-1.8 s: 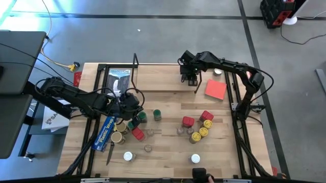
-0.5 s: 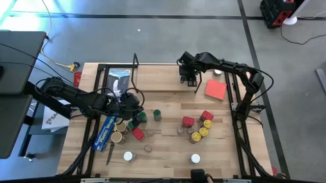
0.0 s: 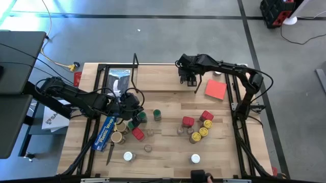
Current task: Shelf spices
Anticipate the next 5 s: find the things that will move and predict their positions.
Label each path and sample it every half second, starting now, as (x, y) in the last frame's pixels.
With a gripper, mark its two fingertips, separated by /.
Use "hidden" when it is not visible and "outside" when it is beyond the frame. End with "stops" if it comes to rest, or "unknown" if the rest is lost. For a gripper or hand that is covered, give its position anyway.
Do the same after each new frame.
robot's left gripper: (143, 107)/(144, 108) (143, 107)/(144, 108) (143, 108)/(144, 109) (143, 108)/(144, 109) (143, 108)/(144, 109) (143, 108)/(144, 109) (144, 108)/(144, 109) (144, 108)/(144, 109) (147, 109)/(148, 110) (157, 119)/(158, 120) (163, 121)/(163, 122)
robot's right gripper: (188, 77)/(188, 69) (187, 75)/(188, 68) (188, 79)/(188, 78) (186, 78)/(186, 78) (184, 75)/(184, 75) (190, 78)/(190, 78) (190, 74)/(190, 74) (188, 77)/(188, 77) (188, 98)/(188, 98) (188, 128)/(188, 128) (185, 131)/(185, 129)

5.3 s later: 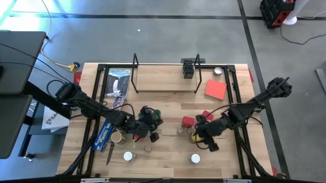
robot's right gripper: (196, 143)/(193, 137) (199, 149)/(195, 139) (184, 140)/(182, 130) (179, 137)/(176, 129) (180, 134)/(178, 127) (180, 133)/(178, 129) (179, 132)/(178, 129) (181, 137)/(177, 130) (181, 136)/(178, 130) (179, 134)/(176, 129) (173, 127)/(171, 121)

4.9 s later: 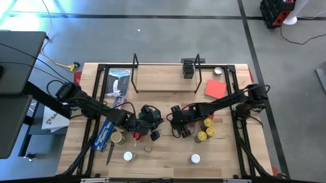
robot's right gripper: (173, 128)/(171, 122) (173, 128)/(170, 121) (175, 127)/(172, 120) (173, 122)/(172, 118) (174, 113)/(173, 109) (176, 120)/(175, 116) (176, 124)/(174, 117) (179, 126)/(175, 117) (178, 127)/(174, 119) (177, 127)/(175, 122) (176, 124)/(174, 119)

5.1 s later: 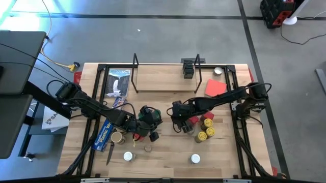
green-lidded spice jar: (157, 115) (157, 115) (157, 115) (157, 115) (157, 115) (157, 115) (157, 115) (157, 115) (159, 114) (163, 112) (164, 112)
robot's left gripper: (162, 120)/(163, 121) (162, 121)/(162, 123) (162, 121)/(162, 123) (162, 121)/(162, 123) (162, 121)/(162, 123) (161, 121)/(162, 123) (146, 120)/(146, 121) (143, 115)/(143, 116) stops
robot's right gripper: (175, 122)/(173, 117) (173, 95)/(173, 89) (183, 83)/(183, 79) (182, 86)/(183, 81) (183, 85)/(184, 78) (178, 91)/(179, 83) (161, 135)/(158, 126) (151, 138)/(148, 130) (148, 137)/(146, 130) (150, 137)/(147, 129) (152, 139)/(149, 131)

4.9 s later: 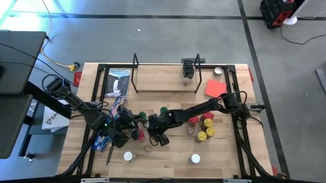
robot's right gripper: (152, 138)/(149, 131) (153, 137)/(151, 132) (164, 123)/(162, 117) (184, 94)/(184, 88) (175, 87)/(176, 82) (174, 83)/(175, 78) (178, 83)/(180, 78) (181, 84)/(183, 79) (182, 83)/(183, 77) (181, 83)/(183, 76) (183, 90)/(183, 82)

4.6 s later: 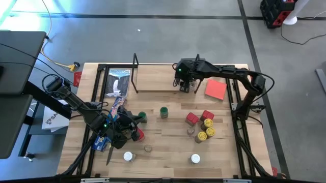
robot's right gripper: (181, 83)/(182, 76) (184, 96)/(184, 88) (192, 133)/(188, 125) (191, 134)/(187, 127) (192, 133)/(188, 127) (189, 132)/(187, 128) (187, 132)/(184, 128) (182, 132)/(179, 128) (182, 132)/(178, 125) stops

